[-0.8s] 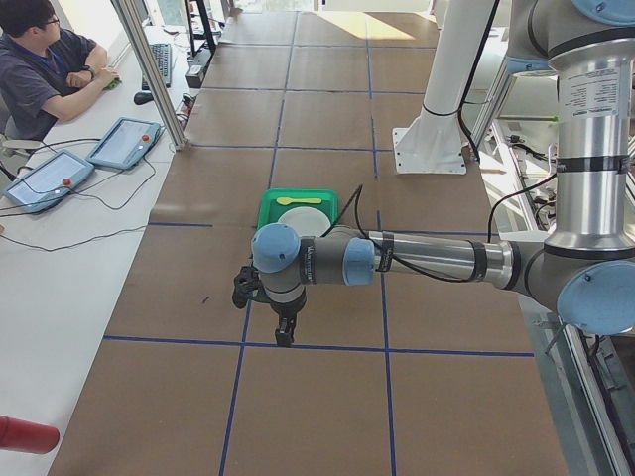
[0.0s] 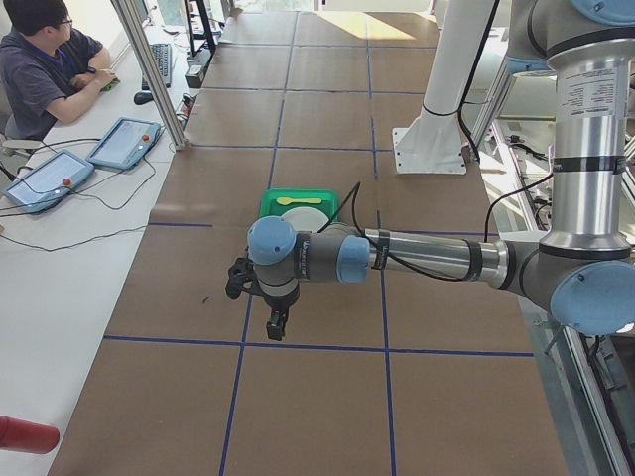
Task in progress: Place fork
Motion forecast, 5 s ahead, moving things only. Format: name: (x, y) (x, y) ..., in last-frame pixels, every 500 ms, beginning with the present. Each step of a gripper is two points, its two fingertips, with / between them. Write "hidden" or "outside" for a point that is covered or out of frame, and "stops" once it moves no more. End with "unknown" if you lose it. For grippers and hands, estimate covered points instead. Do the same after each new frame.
black robot gripper: (275, 340)/(277, 335) (278, 305)/(279, 300) (281, 271)/(282, 266) (288, 256)/(289, 252) (293, 248)/(295, 243) (298, 247)/(299, 242) (302, 246)/(303, 241) (306, 245)/(307, 240) (309, 242)/(309, 238) (307, 236)/(307, 233) (302, 244)/(302, 241)

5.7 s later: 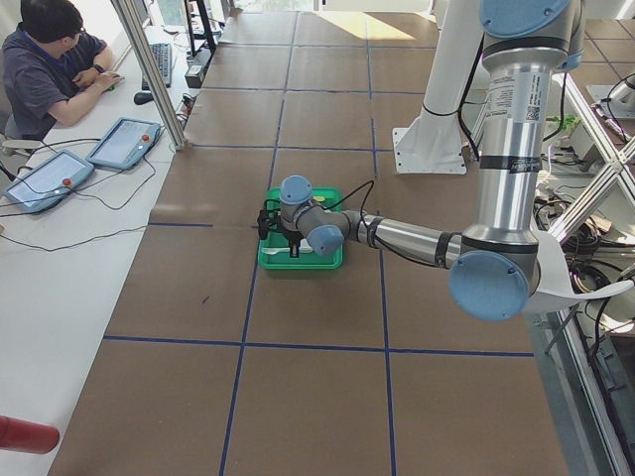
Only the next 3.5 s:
black robot gripper: (294, 258)/(295, 255) (297, 266)/(297, 261) (294, 282)/(294, 277) (279, 314)/(281, 309) (265, 346)/(267, 341) (266, 351)/(267, 346) (269, 350)/(270, 345) (271, 350)/(272, 345)

